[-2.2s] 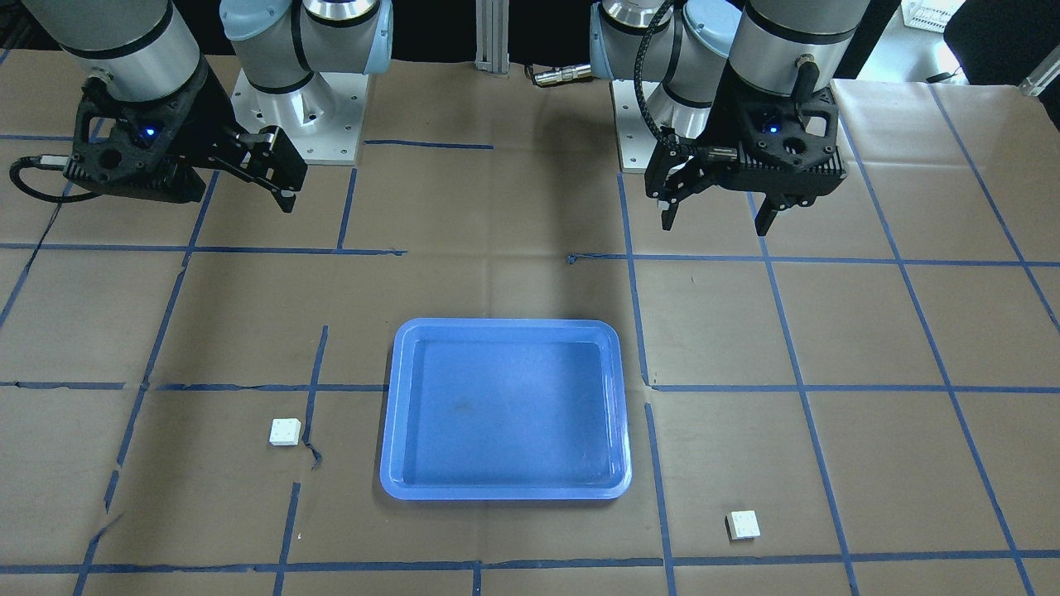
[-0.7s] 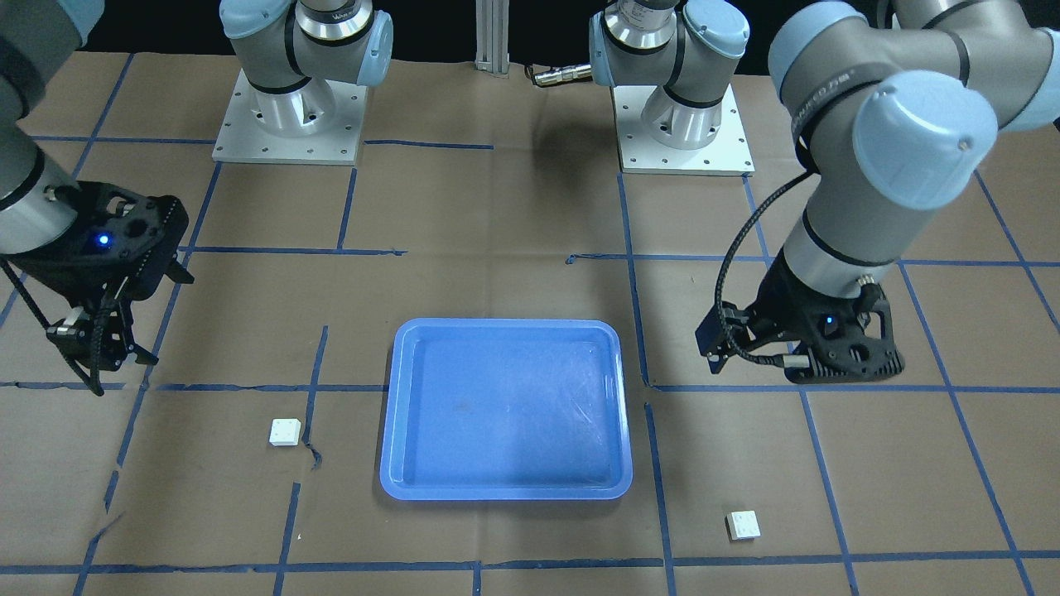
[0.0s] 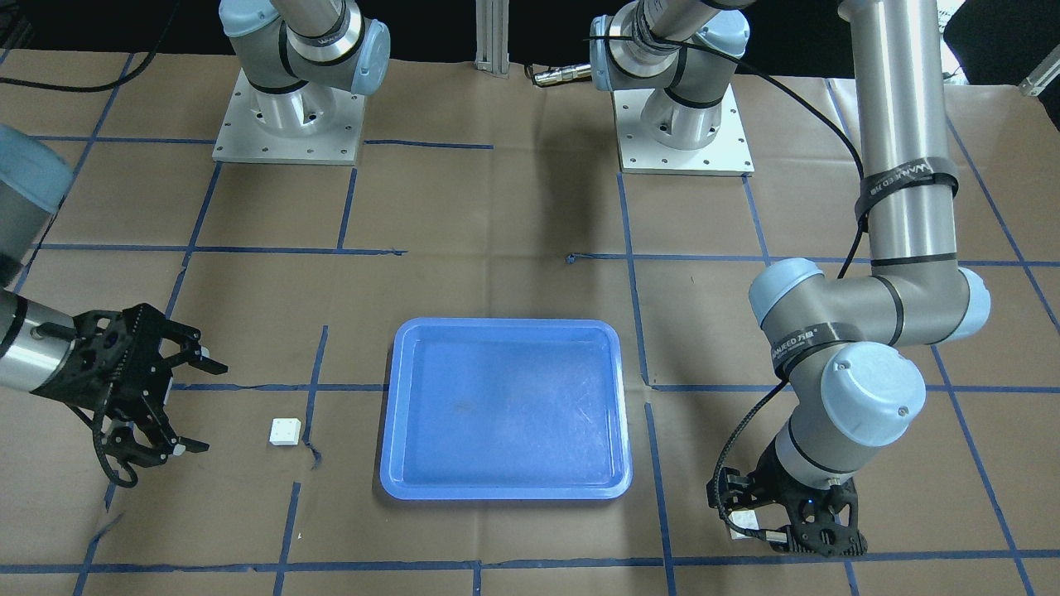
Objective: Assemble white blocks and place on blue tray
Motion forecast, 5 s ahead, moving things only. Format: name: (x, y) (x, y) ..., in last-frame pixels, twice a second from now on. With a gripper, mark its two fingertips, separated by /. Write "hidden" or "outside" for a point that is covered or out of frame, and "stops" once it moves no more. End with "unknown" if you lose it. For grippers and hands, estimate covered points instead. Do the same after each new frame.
small white block: (285, 432) (285, 432) (285, 432) (282, 433) (271, 434) (265, 429) (273, 403) (280, 389) (286, 387) (321, 390) (388, 397)
small white block: (742, 525) (742, 525) (747, 526) (729, 514) (644, 467) (578, 430) hidden hidden hidden hidden hidden
robot's left gripper: (790, 514)/(722, 510) (779, 529)/(717, 526) (759, 533)/(730, 532) (755, 530)/(727, 527) (651, 487)/(624, 474) (568, 437)/(553, 416) (532, 422)/(531, 398) (520, 414)/(521, 391) (520, 423)/(522, 377) (548, 406)/(546, 346) (630, 335)/(598, 273)
robot's right gripper: (223, 374)/(204, 445) (268, 411)/(251, 474) (284, 411)/(268, 472) (285, 422)/(274, 464) (281, 435)/(275, 458) (264, 414)/(257, 439) (275, 383)/(268, 407) (279, 378)/(273, 402) (281, 378)/(275, 402) (318, 371)/(314, 395) (385, 370)/(382, 394)

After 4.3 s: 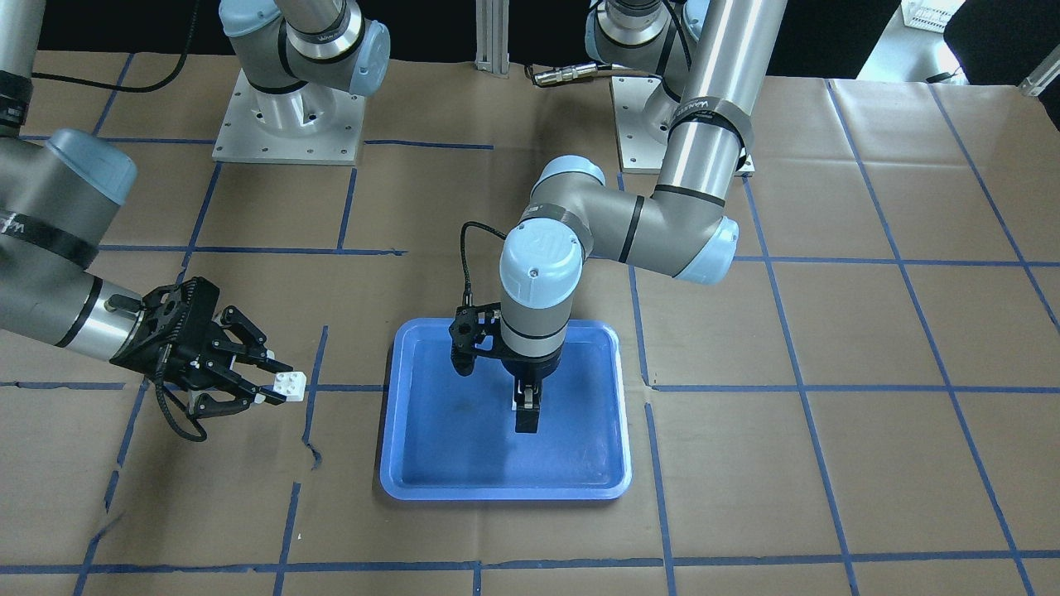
small white block: (290, 386) (356, 394) (422, 402) (475, 407) (494, 406) (497, 403) stops
robot's left gripper: (526, 420)/(528, 364) (587, 373)/(575, 309) (663, 296)/(607, 246) (700, 249)/(620, 230) (699, 244)/(619, 237) (703, 239)/(622, 238) (712, 237)/(630, 242) (725, 242)/(644, 248) stops
robot's right gripper: (294, 375)/(289, 399) (352, 369)/(349, 393) (421, 378)/(419, 401) (481, 399)/(478, 421) (497, 394)/(494, 416) (497, 390)/(494, 411) stops

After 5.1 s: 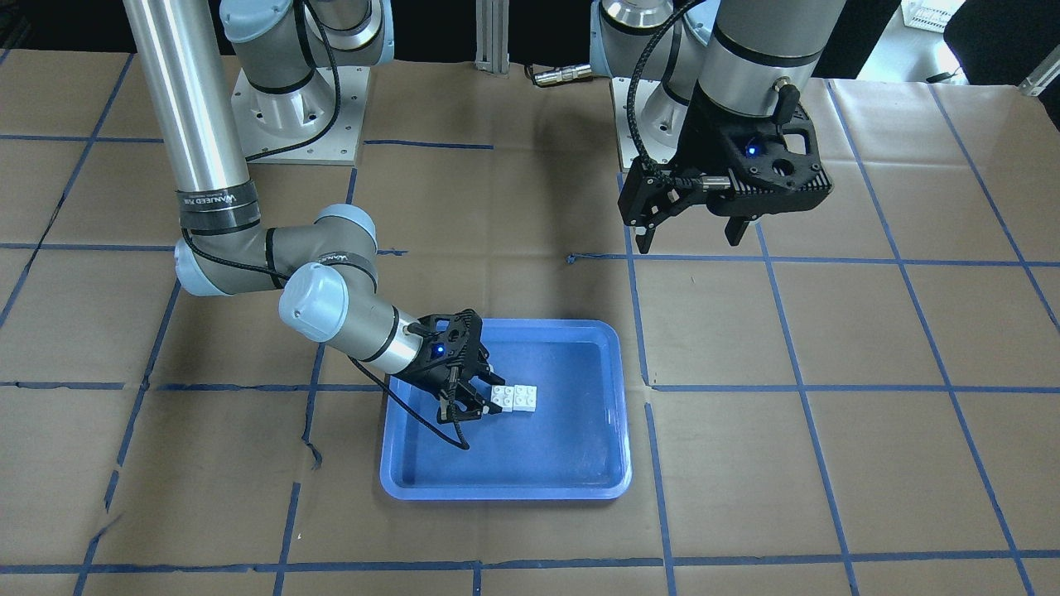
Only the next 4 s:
robot's right gripper: (502, 385)/(498, 411) (501, 383)/(498, 413) (501, 381)/(496, 418) (493, 379)/(479, 438) (444, 366)/(406, 426) (352, 321)/(285, 367) (287, 253)/(202, 265) (285, 210)/(201, 205) (287, 211)/(204, 204)

